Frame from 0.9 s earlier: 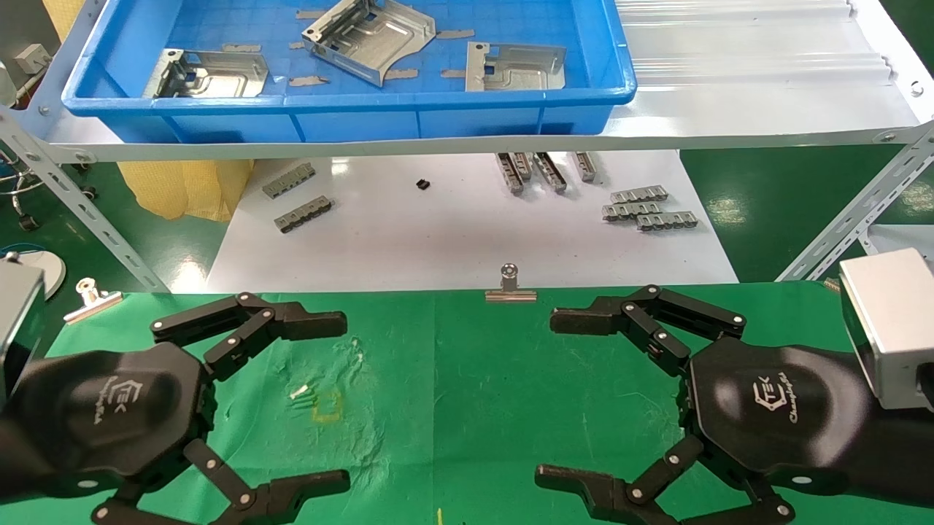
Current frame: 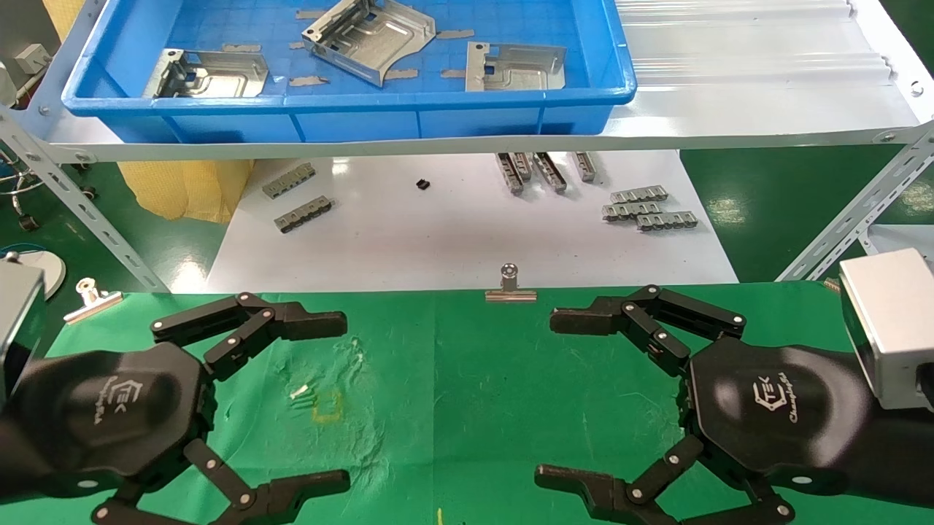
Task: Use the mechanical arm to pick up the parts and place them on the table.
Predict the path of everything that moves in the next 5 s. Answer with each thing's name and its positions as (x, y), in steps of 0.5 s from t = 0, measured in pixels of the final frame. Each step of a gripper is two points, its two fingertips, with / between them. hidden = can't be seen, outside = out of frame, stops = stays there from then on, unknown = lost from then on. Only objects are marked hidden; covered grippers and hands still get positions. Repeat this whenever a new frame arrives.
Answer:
robot's left gripper: (343, 464)/(342, 336) (343, 464)/(342, 336) (343, 464)/(342, 336) (343, 464)/(342, 336) (343, 464)/(342, 336) (343, 464)/(342, 336) (357, 345)/(345, 237) (371, 42)/outside (374, 17)/outside (372, 27)/outside (359, 24)/(328, 7)
robot's right gripper: (594, 456)/(594, 335) (594, 455)/(594, 335) (590, 449)/(590, 338) (577, 426)/(579, 353) (570, 399)/(571, 374) (569, 389)/(569, 383) (569, 389)/(569, 383) (569, 389)/(569, 383) (569, 390)/(569, 383) (570, 400)/(571, 373) (578, 427)/(579, 352)

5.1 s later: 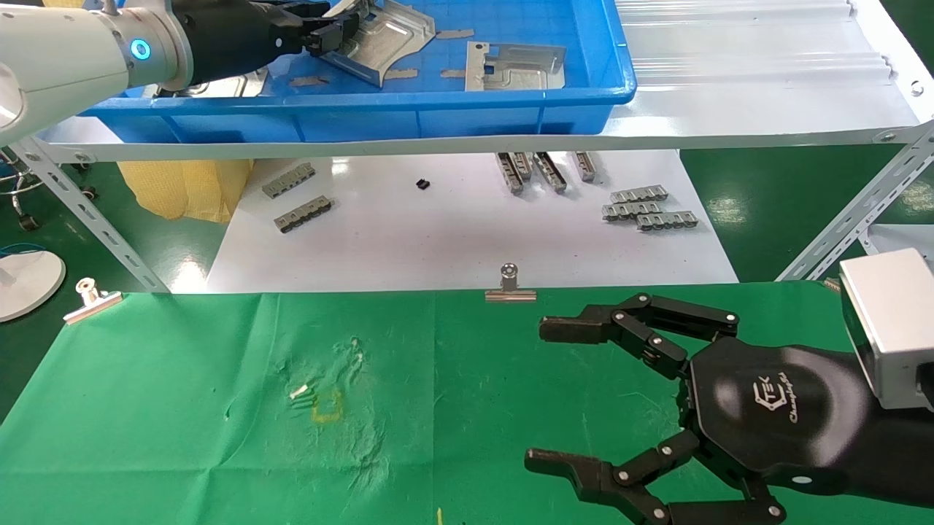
stamped silver metal plate: (371, 38) (379, 20) (387, 1) (384, 139) (327, 347) (327, 413) (325, 397) stops
robot's left gripper: (356, 22)/(330, 8) outside outside (369, 112)/(366, 99) (343, 309)/(342, 298) (340, 364)/(340, 354) (338, 359)/(339, 347) (354, 341)/(351, 314) (353, 340)/(344, 289) (355, 341)/(341, 274) (353, 346)/(338, 271)
robot's right gripper: (581, 434)/(582, 348) (592, 452)/(592, 337) stops

